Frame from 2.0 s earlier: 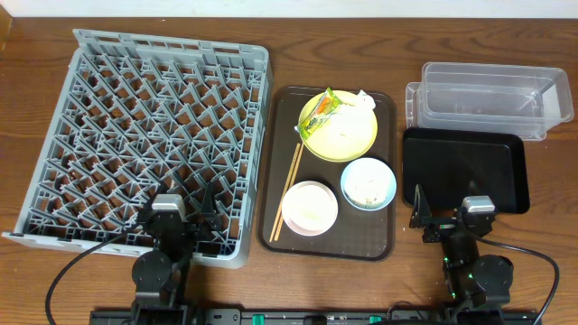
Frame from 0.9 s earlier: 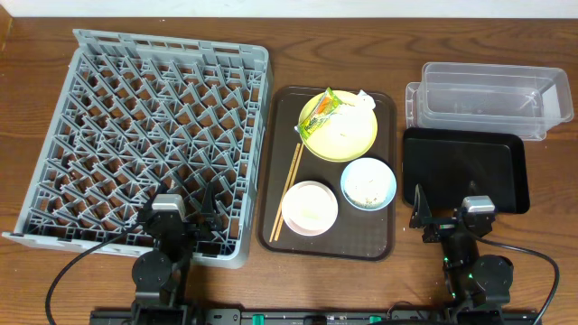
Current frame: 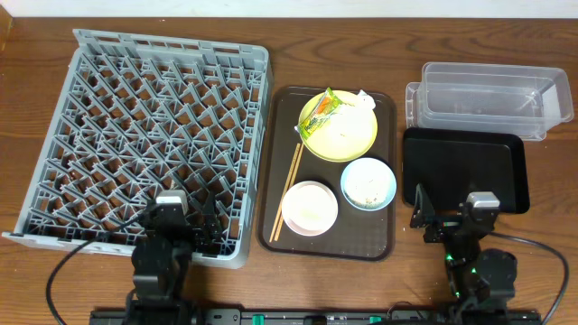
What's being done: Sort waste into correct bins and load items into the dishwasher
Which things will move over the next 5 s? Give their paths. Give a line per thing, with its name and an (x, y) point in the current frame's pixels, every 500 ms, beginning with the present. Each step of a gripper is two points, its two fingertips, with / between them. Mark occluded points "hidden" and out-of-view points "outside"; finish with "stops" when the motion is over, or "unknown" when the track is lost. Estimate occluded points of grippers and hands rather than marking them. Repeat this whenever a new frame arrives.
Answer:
crumpled white napkin: (354, 109) (354, 109) (354, 109) (354, 109) (354, 109) (387, 99) (435, 83) hidden (449, 114) stops
yellow-green snack wrapper: (319, 114) (319, 114) (319, 114) (319, 114) (319, 114) (319, 114) (319, 114) (319, 114) (319, 114) (319, 114) (325, 125)
left gripper: (155, 191)/(211, 193) (137, 193)/(208, 194) (118, 194)/(205, 194) (110, 194)/(204, 194) stops
right gripper: (419, 185)/(475, 183) (397, 160)/(428, 149) (375, 135)/(382, 115) (362, 123)/(360, 104) (354, 121)/(355, 108) (383, 110)/(385, 101) (417, 97)/(418, 85) (375, 100)/(374, 77) (328, 107)/(327, 80) (314, 116)/(322, 101) (319, 128)/(326, 123)

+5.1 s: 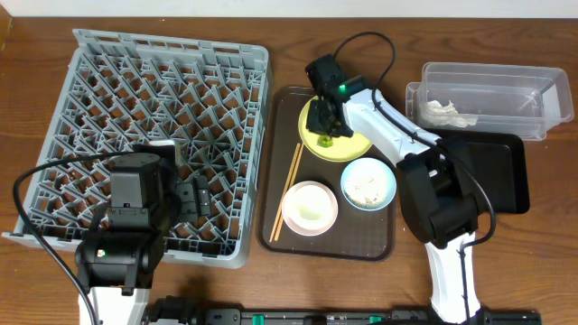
yellow-green snack wrapper: (326, 127) (357, 119) (408, 109) (448, 100) hidden (451, 97) stops
light blue bowl: (368, 183) (368, 183) (368, 183) (368, 183) (368, 183) (368, 183) (368, 183) (368, 183) (368, 182) (368, 181) (376, 170)
right gripper: (321, 130)/(327, 127) (355, 121)/(359, 117) (414, 102)/(409, 90) (453, 96)/(443, 77) (413, 143)/(410, 119) (368, 196)/(370, 172) (364, 198)/(361, 176) (359, 199)/(352, 181) (357, 198)/(348, 187) (356, 194)/(350, 191) (364, 183)/(358, 179)

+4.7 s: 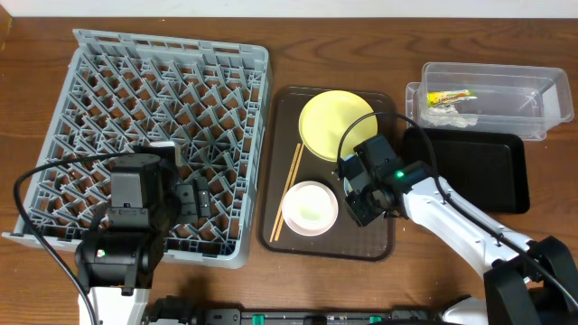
light blue bowl: (368, 181) (382, 163) (413, 153) (430, 154) (437, 154) (460, 155) (484, 156) (468, 146) (441, 133) (381, 114) (350, 118)
rice and food scraps: hidden hidden (439, 163) (441, 166) (445, 178) (454, 178) (464, 176) stops
right gripper: (356, 194)/(350, 191) (369, 175)/(364, 171) (404, 156)/(400, 151) (430, 149)/(426, 144) (447, 147)/(444, 142) (474, 148)/(473, 143) (501, 150)/(503, 144) (484, 142)/(484, 136) (456, 130)/(454, 125) (376, 125)/(372, 119) (337, 135)/(331, 131)

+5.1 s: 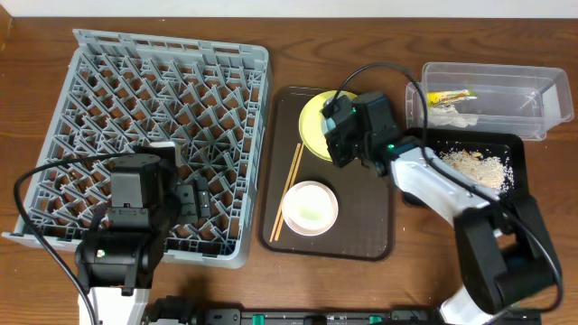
white cup: (310, 207) (310, 207) (310, 207) (317, 205) (312, 181) (303, 153) (298, 145) (296, 151) (291, 145) stops
left gripper: (110, 195)/(204, 195) (110, 196)/(204, 196) (110, 196)/(204, 196) (110, 196)/(204, 196) (168, 177)/(230, 178) (240, 152)/(263, 156) (278, 146)/(285, 151) (292, 152)/(300, 157) (298, 153)/(307, 159) stops
right gripper: (331, 138)/(326, 135) (334, 147)/(325, 141) (333, 185)/(322, 177) (334, 202)/(327, 197) (327, 180)/(322, 176) (318, 150)/(314, 146) (314, 139)/(311, 135) stops

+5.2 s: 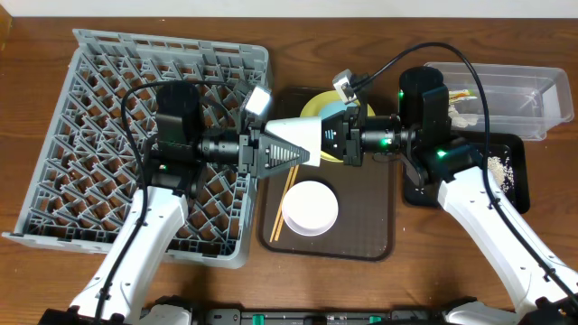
white cup: (294, 141) (295, 143) (300, 144) (300, 143) (300, 142) (301, 141) (301, 147) (302, 148) (301, 146) (286, 138) (225, 131)
left gripper: (300, 150)/(310, 155) (302, 152)/(312, 159) (303, 152)/(313, 160) (303, 152)/(313, 160) (304, 152)/(314, 160) (304, 152)/(314, 160) (304, 145)/(313, 150) (304, 146)/(313, 151) (303, 144)/(311, 149) (286, 136)/(295, 140) (221, 125)/(234, 131)
right gripper: (313, 137)/(311, 133) (313, 139)/(311, 135) (318, 141)/(315, 136) (318, 141)/(315, 136) (318, 140)/(316, 136) (319, 140)/(316, 135) (321, 143)/(318, 140) (321, 144)/(318, 140) (322, 143)/(319, 140) (327, 142)/(323, 139) (343, 143)/(338, 140)

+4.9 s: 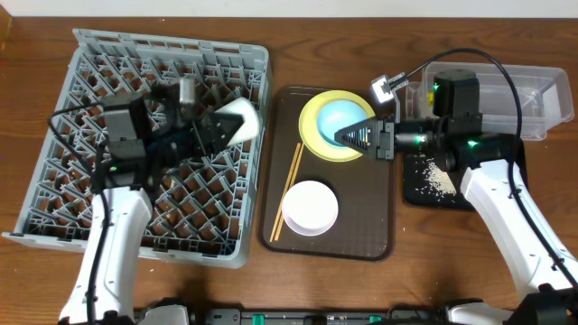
white cup: (236, 123) (181, 162) (168, 198) stops
pale pink bowl: (310, 209) (310, 209) (310, 209) (310, 209) (310, 209) (310, 209) (310, 209) (303, 206) hidden (218, 117) (188, 116)
left gripper: (233, 118)/(244, 121) (173, 151)/(192, 170) (153, 192)/(184, 195) (157, 194)/(191, 193) (147, 179)/(193, 175) (275, 155)/(294, 197) (322, 213)/(338, 226) (323, 215)/(330, 219) (286, 154)/(293, 160) (223, 108)/(228, 111) (186, 103)/(191, 106)
right gripper: (340, 139)/(334, 136) (358, 159)/(353, 155) (370, 170)/(366, 167) (370, 172)/(366, 169) (381, 172)/(376, 166) (426, 184)/(427, 154) (430, 186)/(431, 155) stops

